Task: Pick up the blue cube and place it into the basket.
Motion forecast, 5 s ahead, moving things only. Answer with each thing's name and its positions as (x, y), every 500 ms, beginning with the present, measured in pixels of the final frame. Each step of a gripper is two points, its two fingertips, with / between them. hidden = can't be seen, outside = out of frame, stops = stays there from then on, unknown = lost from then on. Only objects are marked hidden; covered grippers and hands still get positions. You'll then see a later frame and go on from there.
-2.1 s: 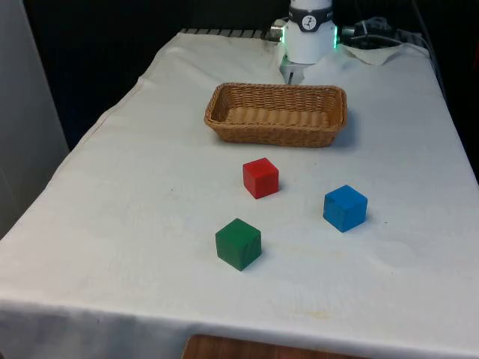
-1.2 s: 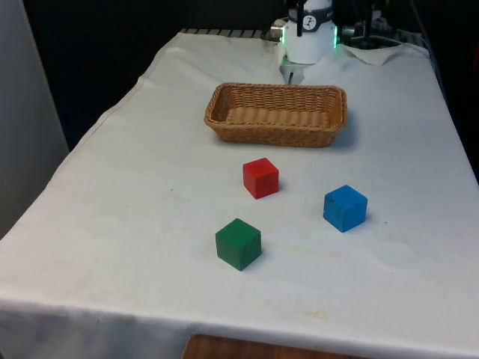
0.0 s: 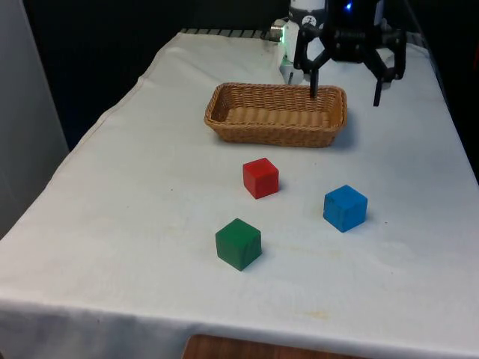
blue cube: (345, 208) (345, 208) (345, 208) (345, 208) (345, 208) (345, 208) (344, 208) (342, 205) (340, 190) (338, 175) (333, 159)
black two-finger gripper: (314, 96)/(376, 105) (322, 117)/(385, 126) (327, 141)/(388, 155) (329, 161)/(386, 179) (326, 174)/(378, 195) (322, 186)/(371, 212) (324, 194)/(363, 219) (329, 196)/(356, 218) (326, 183)/(355, 202) (323, 170)/(353, 187) (317, 156)/(349, 170)

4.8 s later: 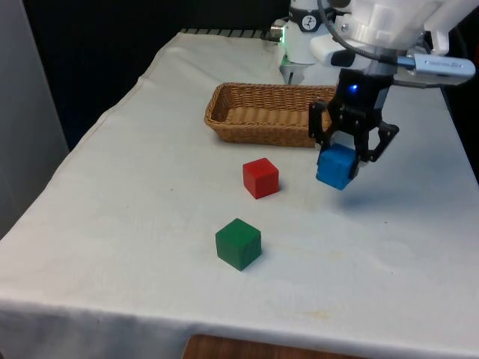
blue cube: (337, 166) (328, 148) (318, 127) (310, 109) (301, 98) (290, 89) (281, 84) (276, 91) (276, 100) (276, 108) (277, 112)
black two-finger gripper: (321, 162)/(352, 177) (312, 147)/(344, 159) (303, 125)/(333, 137) (294, 109)/(325, 119) (287, 96)/(316, 106) (277, 86)/(305, 97) (268, 82)/(294, 93) (264, 89)/(290, 99) (264, 99)/(290, 107) (264, 107)/(290, 114) (263, 108)/(290, 115)

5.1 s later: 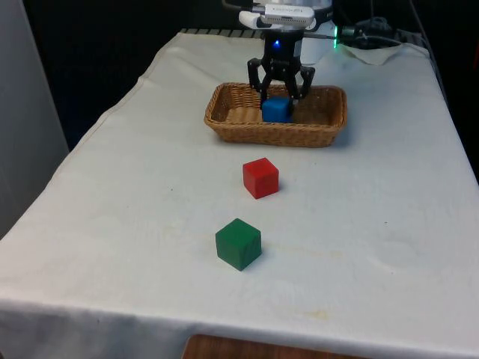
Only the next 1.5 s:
black two-finger gripper: (263, 108)/(290, 115) (257, 103)/(298, 111) (251, 88)/(294, 96) (245, 72)/(289, 82)

